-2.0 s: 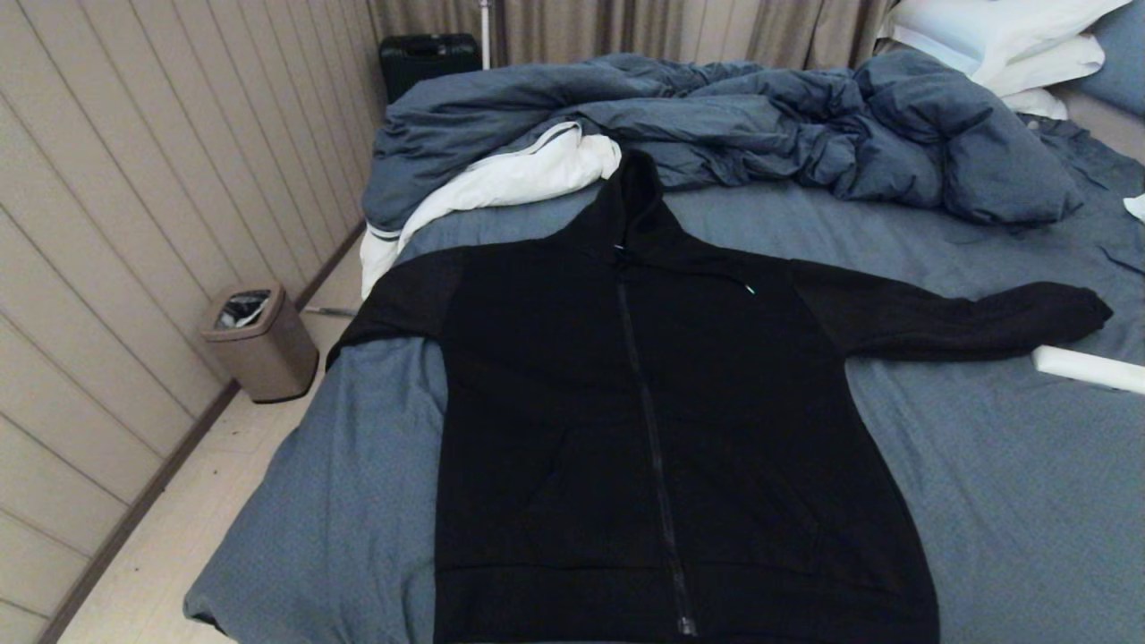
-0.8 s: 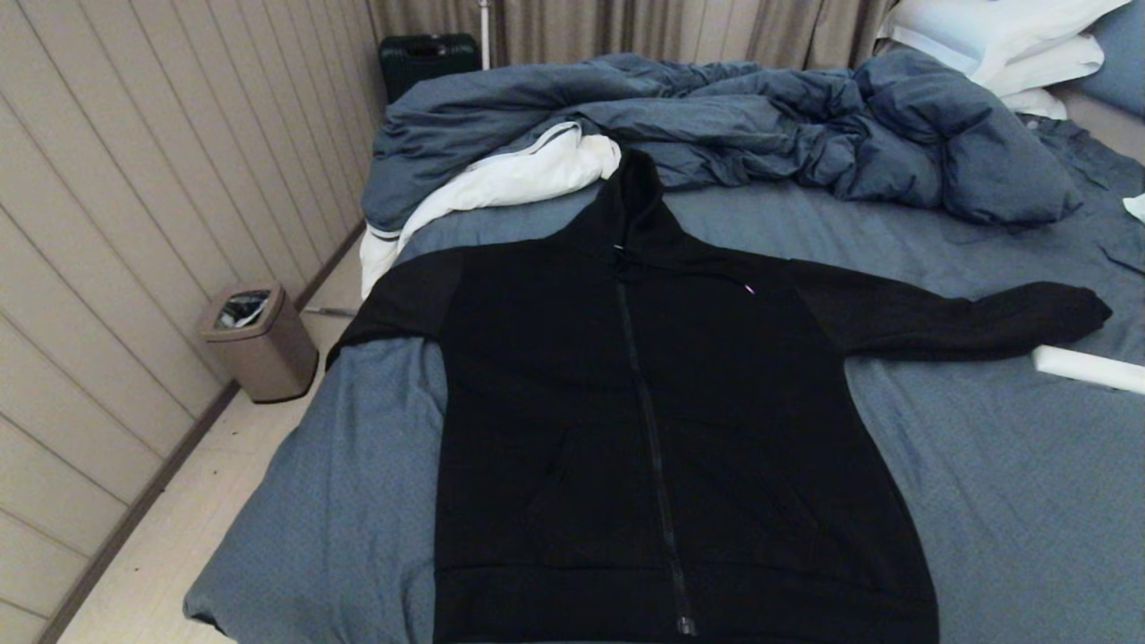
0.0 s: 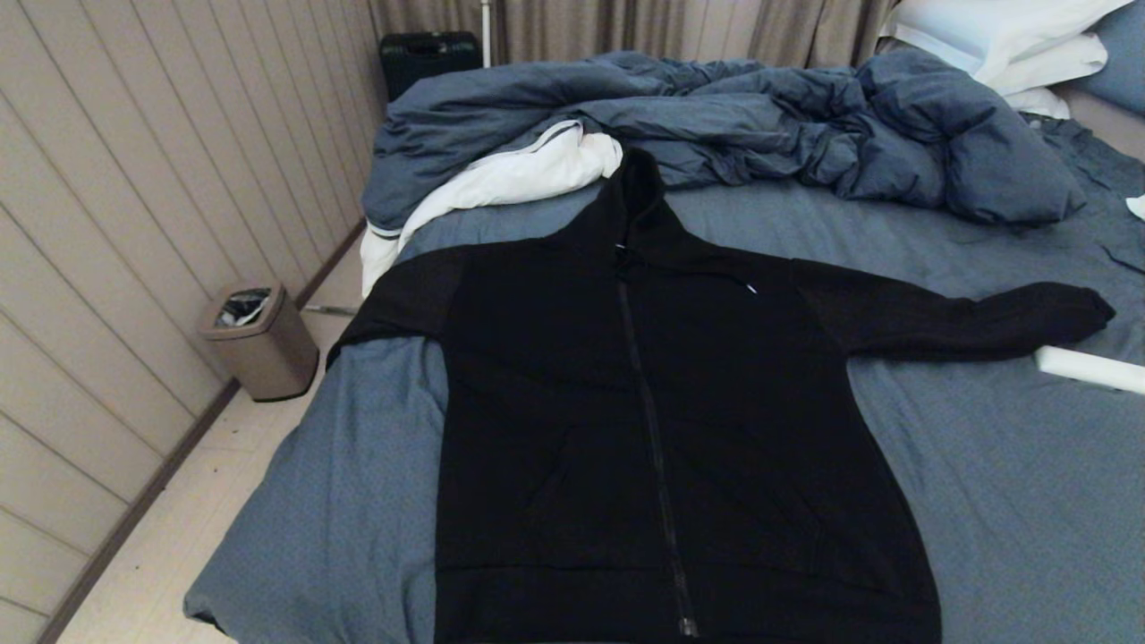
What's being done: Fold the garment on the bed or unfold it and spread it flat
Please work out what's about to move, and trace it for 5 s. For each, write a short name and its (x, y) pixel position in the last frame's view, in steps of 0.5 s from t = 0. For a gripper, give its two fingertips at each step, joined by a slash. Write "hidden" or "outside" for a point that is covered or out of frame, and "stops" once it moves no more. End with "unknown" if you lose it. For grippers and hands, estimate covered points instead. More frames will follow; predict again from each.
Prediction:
black zip-up hoodie: (673, 415) (673, 415) (673, 415) (673, 415) (673, 415) (673, 415) (670, 420) (663, 437) (656, 456) stops

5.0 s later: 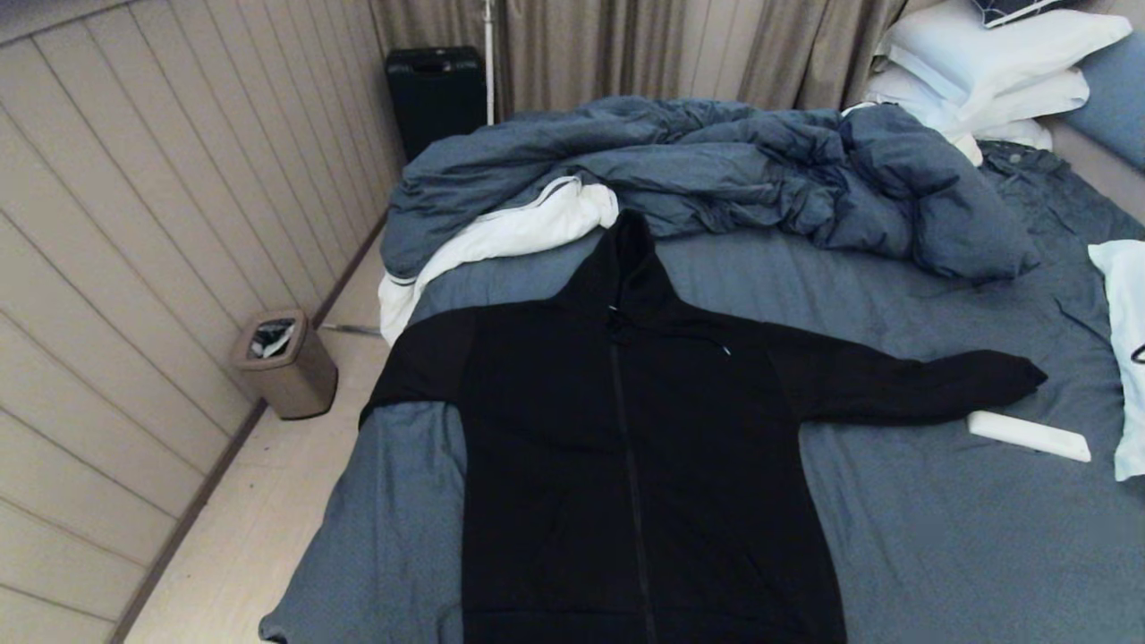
black zip-up hoodie: (653, 462) (661, 443) (669, 426) (676, 399) (676, 397) (676, 397) (676, 397) (676, 397) (676, 396) (675, 394) (666, 390)
robot's right gripper: outside outside outside (1140, 343)/(1143, 343) (1137, 314)/outside (1100, 323)/outside (1049, 333)/(1124, 347) (1061, 340)/(1095, 346) (1092, 325)/(1096, 326) (1093, 273)/(1097, 275) (948, 202)/(952, 203)

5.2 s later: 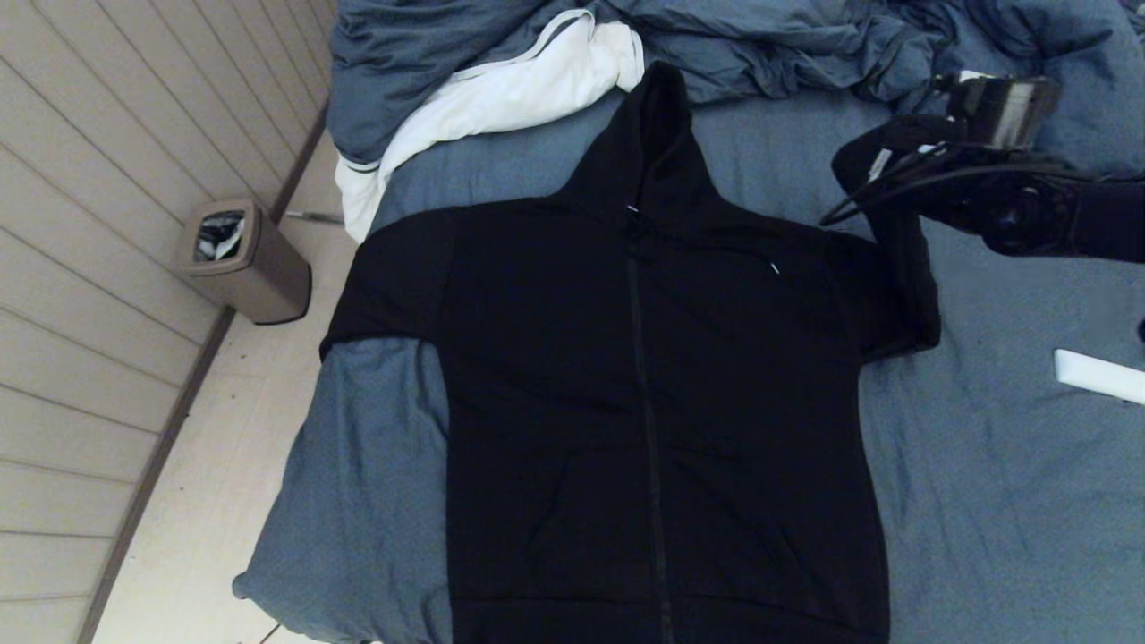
robot's right gripper: (898, 168)/(901, 169) (768, 150)/(772, 150) (708, 183)/(712, 183) (690, 196)/(718, 196) (683, 191)/(744, 191) (731, 224)/(768, 224) (734, 217)/(737, 217) (722, 221)/(725, 221) (706, 217)/(739, 220) (685, 226)/(741, 230) (690, 240)/(722, 242)

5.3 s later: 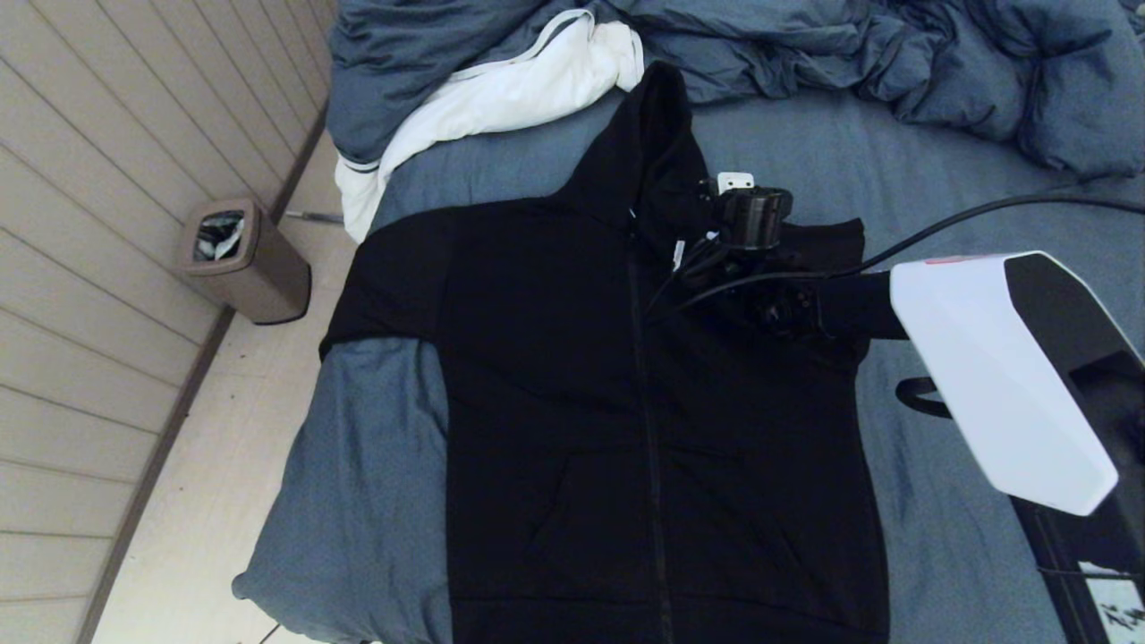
robot's right gripper: (704, 235)/(707, 235) (685, 213)/(688, 213) (635, 239)/(639, 239) (621, 263)/(624, 263) (622, 264)/(626, 264) (618, 257)/(632, 255) (599, 245)/(650, 238) (680, 215)/(724, 212) (683, 239)/(685, 239) (627, 243)/(629, 243) (584, 249)/(587, 249)

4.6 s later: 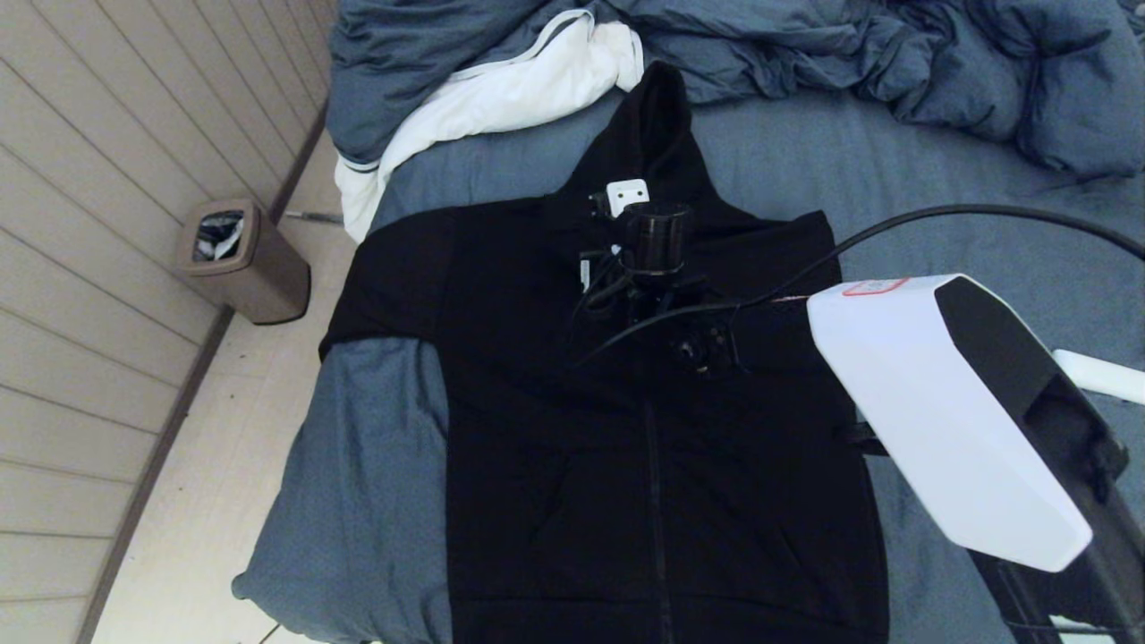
robot's right gripper: (616, 242)/(619, 242) (580, 253)/(582, 253) (634, 214)/(637, 214) (803, 167)/(807, 167) (1002, 216)/(1007, 216) (1113, 372)/(1118, 373) outside outside outside outside outside

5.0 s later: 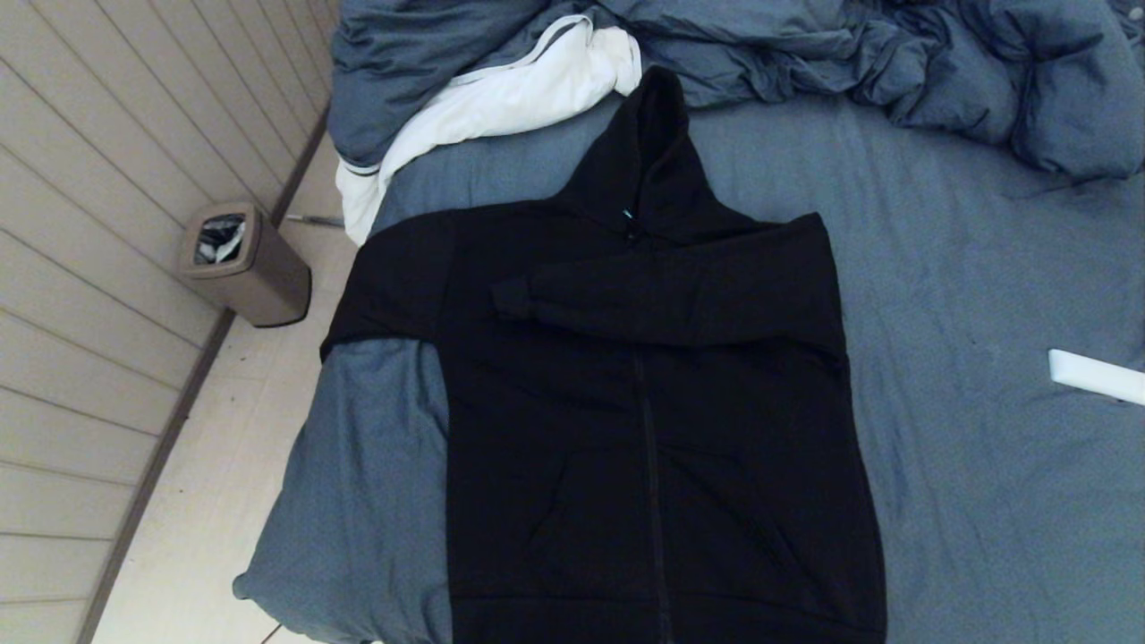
robot's left gripper: outside outside (186, 358)/(189, 358) (300, 345)/(302, 345) (310, 308)/(311, 307) (312, 296)/(319, 291) (307, 309)/(341, 281) (333, 334)/(376, 300) (343, 341)/(384, 309) (362, 324)/(365, 321) (353, 306)/(354, 305)

